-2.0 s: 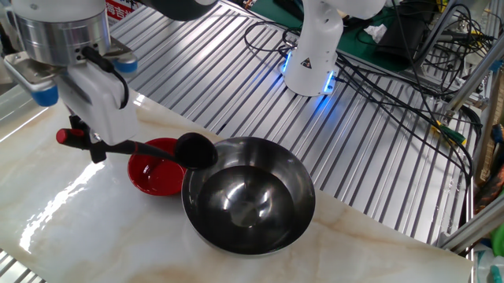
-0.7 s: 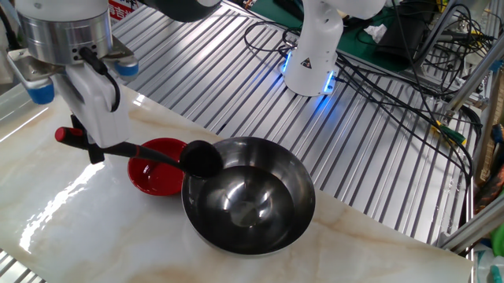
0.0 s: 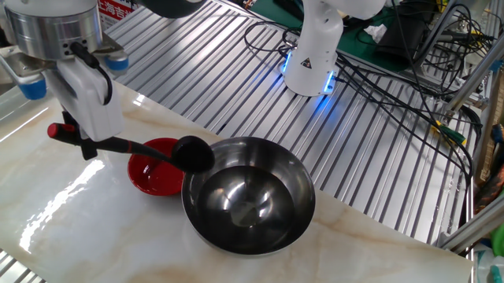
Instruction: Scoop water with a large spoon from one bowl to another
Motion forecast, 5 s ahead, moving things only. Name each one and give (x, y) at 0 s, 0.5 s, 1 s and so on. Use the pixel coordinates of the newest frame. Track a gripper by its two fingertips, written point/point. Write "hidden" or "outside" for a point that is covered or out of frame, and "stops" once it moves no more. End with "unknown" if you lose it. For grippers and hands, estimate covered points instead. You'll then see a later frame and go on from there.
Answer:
black ladle with red-tipped handle: (139, 148) (132, 143) (122, 138) (112, 135) (104, 133) (100, 132) (100, 134) (103, 138) (106, 140) (106, 145) (106, 146)
gripper: (81, 147)/(89, 156) (75, 142)/(83, 150) (68, 138)/(76, 146) (60, 136)/(68, 144) (42, 131)/(51, 138) (41, 131)/(50, 139) (44, 133)/(53, 140) (50, 137)/(59, 145) (52, 139)/(61, 146) (54, 144)/(63, 152) (54, 146)/(64, 154)

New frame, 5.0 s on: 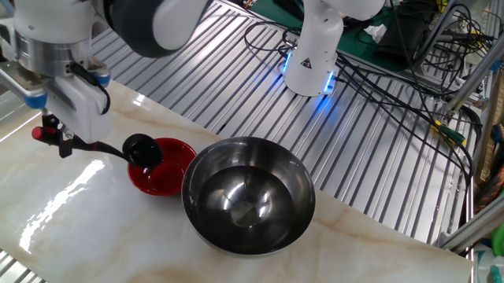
black ladle with red-tipped handle: (106, 146) (106, 146) (109, 147) (111, 147) (114, 147) (115, 148) (114, 146) (115, 145) (117, 145) stops
gripper: (54, 146)/(64, 154) (54, 146)/(63, 154) (60, 146)/(68, 155) (62, 146)/(70, 155) (65, 147)/(73, 156) (67, 148)/(75, 157) (68, 149)/(77, 158) (68, 146)/(76, 156) (70, 147)/(78, 158) (74, 148)/(82, 159) (75, 147)/(83, 159)

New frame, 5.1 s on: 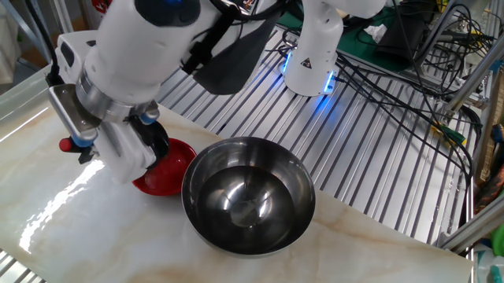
black ladle with red-tipped handle: (119, 144) (119, 144) (121, 143) (121, 143) (122, 142) (124, 142) (126, 143) (126, 144) (128, 145) (131, 146) (135, 146)
gripper: (74, 146)/(82, 158) (75, 146)/(82, 158) (77, 144)/(84, 157) (78, 144)/(85, 157) (79, 142)/(85, 155) (81, 142)/(87, 155) (83, 143)/(89, 156) (83, 144)/(90, 158) (85, 148)/(92, 161) (85, 151)/(93, 164) (85, 156)/(94, 166)

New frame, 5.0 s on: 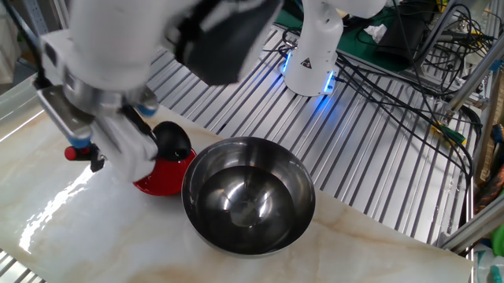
black ladle with red-tipped handle: (135, 146) (132, 140) (136, 138) (146, 138) (155, 141) (167, 146) (179, 156) (189, 170) (194, 180) (198, 186) (200, 192)
gripper: (85, 156)/(94, 166) (78, 147)/(88, 158) (83, 147)/(93, 157) (93, 147)/(102, 157) (110, 150)/(118, 162) (117, 154)/(124, 166) (130, 165)/(136, 177) (139, 173)/(144, 186) (147, 182)/(152, 194) (150, 189)/(155, 201) (153, 195)/(158, 206)

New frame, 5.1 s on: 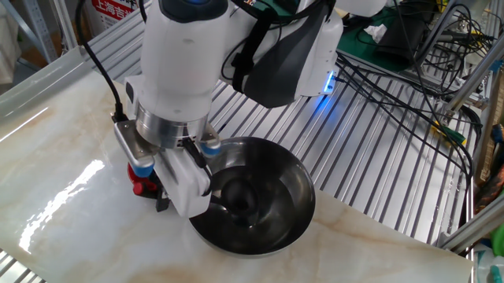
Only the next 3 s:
black ladle with red-tipped handle: (201, 193) (202, 193) (202, 193) (215, 197) (231, 203) stops
gripper: (154, 196)/(159, 207) (155, 195)/(161, 206) (156, 195)/(162, 206) (156, 195)/(162, 206) (156, 195)/(162, 206) (148, 182)/(168, 220) (152, 180)/(173, 218)

